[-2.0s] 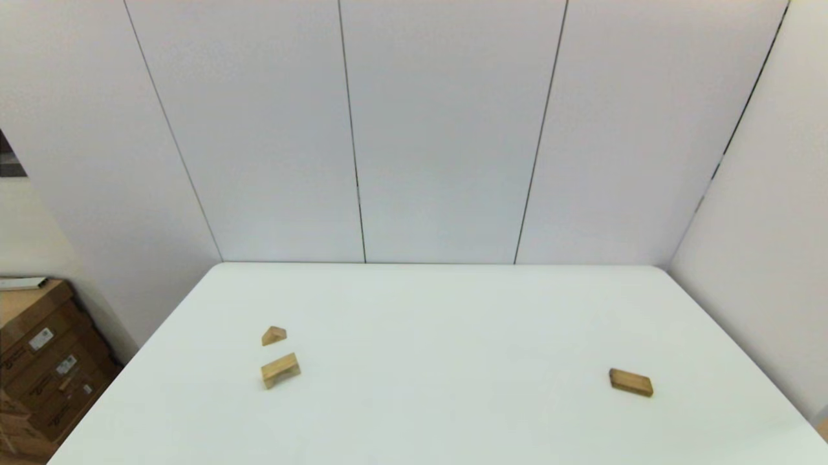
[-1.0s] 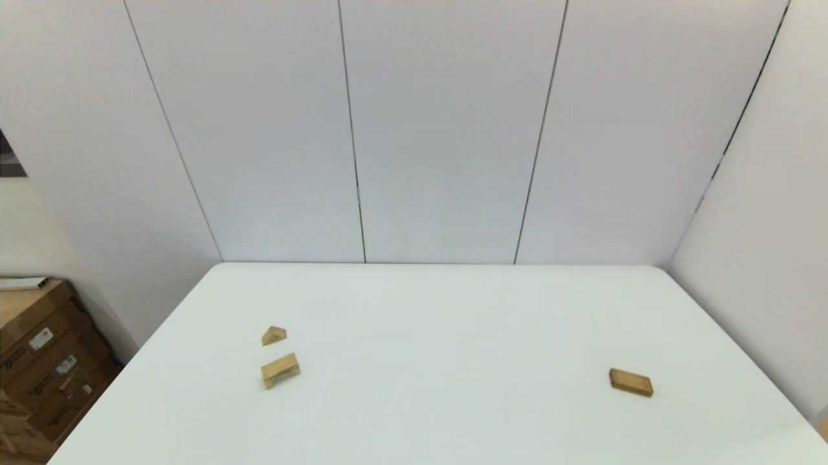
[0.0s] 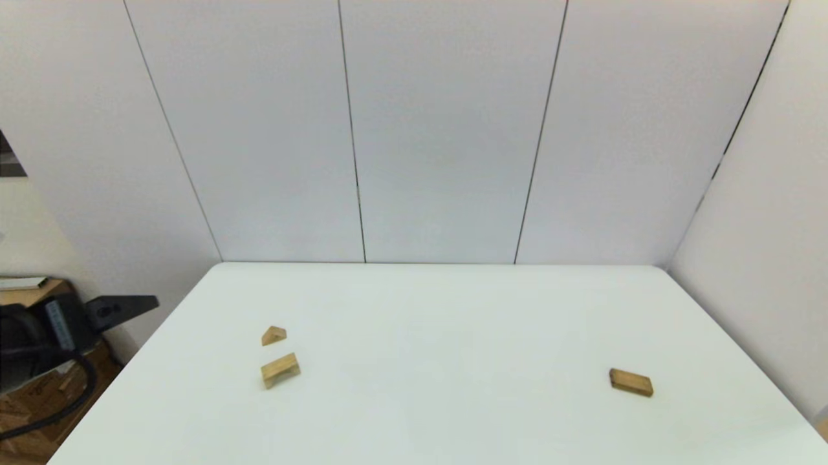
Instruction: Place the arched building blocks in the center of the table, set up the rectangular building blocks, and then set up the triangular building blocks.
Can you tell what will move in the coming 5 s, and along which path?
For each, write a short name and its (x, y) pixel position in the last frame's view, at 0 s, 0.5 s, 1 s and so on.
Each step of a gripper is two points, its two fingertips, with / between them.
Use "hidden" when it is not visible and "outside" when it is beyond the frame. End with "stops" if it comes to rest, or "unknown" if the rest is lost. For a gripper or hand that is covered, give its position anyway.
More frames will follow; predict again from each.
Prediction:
arched wooden block: (279, 371) (279, 371) (279, 371) (279, 371) (279, 371) (287, 370) (305, 368) (387, 348) (431, 382) stops
robot's left gripper: (87, 341)/(160, 302) (208, 357)/(264, 325) (244, 379)/(294, 352) (251, 380)/(300, 355) (251, 383)/(301, 360) (262, 379)/(292, 366) (292, 372)/(322, 363) (387, 345)/(419, 341) (423, 386)/(455, 387) (415, 384)/(446, 385) (415, 384)/(446, 385)

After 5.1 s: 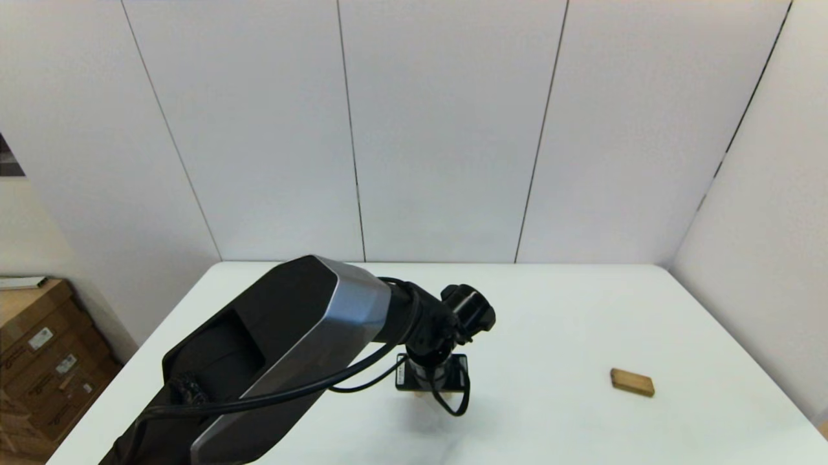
robot's left gripper: (415, 384)/(446, 385) (415, 384)/(445, 384) (408, 383)/(452, 384) (393, 312)/(448, 311) (227, 207)/(313, 195) outside outside outside outside outside outside

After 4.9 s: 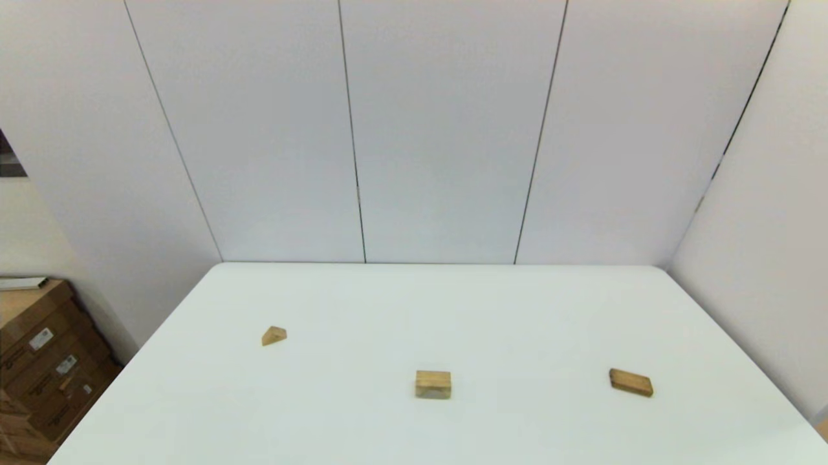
robot's right gripper: outside outside outside outside outside (703, 401)/(781, 401) (634, 361)/(699, 366) (608, 364)/(668, 369) (604, 367)/(664, 375) (605, 369)/(664, 380) (610, 372)/(671, 384)

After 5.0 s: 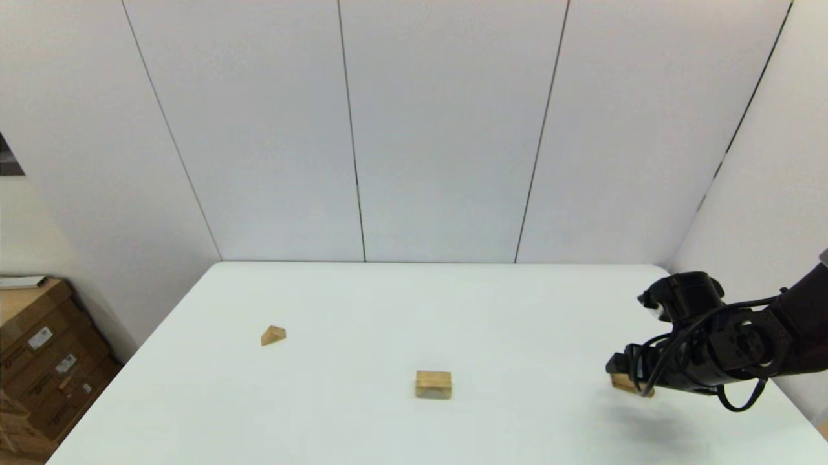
rectangular wooden block: (631, 382) (631, 382) (631, 382) (631, 382) (631, 382) (631, 382) (631, 382) (631, 382) (631, 384) (626, 382) (574, 377)
robot's right gripper: (610, 372)/(671, 384) (615, 376)/(677, 386) (631, 370)/(682, 357) (638, 386)/(675, 360) (640, 393)/(665, 356) (625, 398)/(646, 360) (620, 404)/(641, 367) (619, 405)/(638, 370) (627, 392)/(633, 381) (634, 398)/(638, 390) (569, 386)/(572, 374)

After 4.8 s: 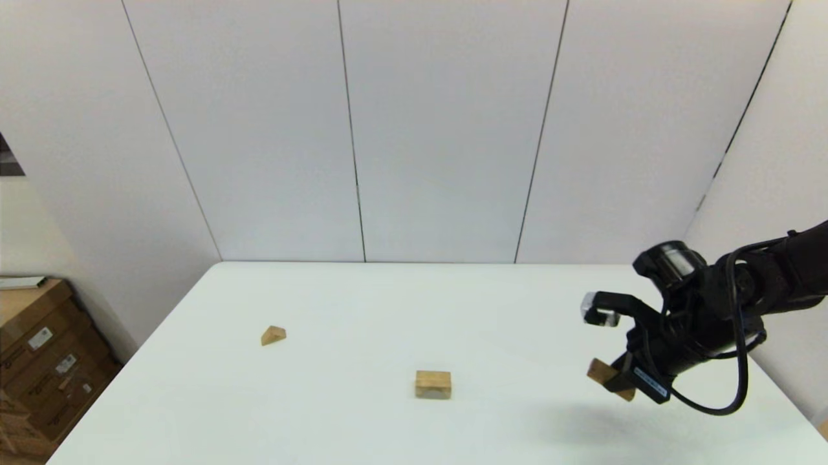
rectangular wooden block: (612, 380) (516, 374) (481, 382) (450, 391) (440, 384) (436, 374) stops
robot's right gripper: (608, 387)/(611, 377) (515, 385)/(519, 371) (454, 387)/(458, 374) (445, 402)/(447, 388) (434, 385)/(436, 372) (436, 377)/(438, 365) (437, 382)/(439, 370) (438, 384)/(440, 372) (437, 381)/(439, 369) (436, 380)/(438, 369) (435, 391)/(439, 365)

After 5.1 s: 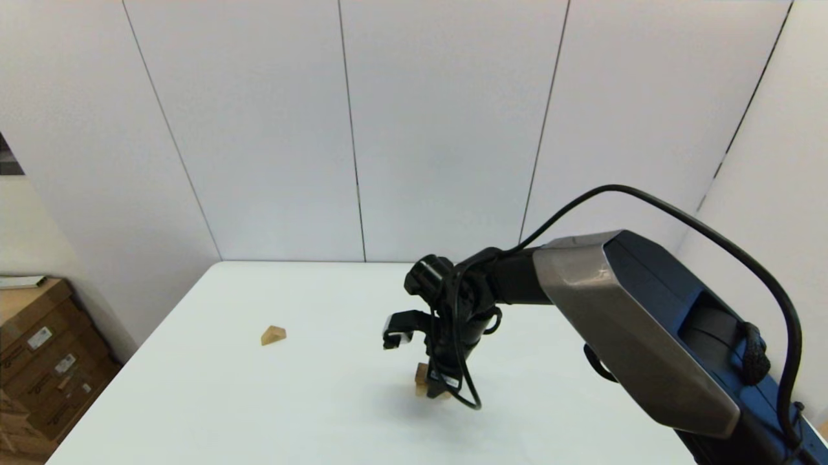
robot's right gripper: (434, 393)/(439, 364) (437, 379)/(447, 337) (500, 268)/(533, 233) (775, 232)/outside outside outside outside outside outside outside outside

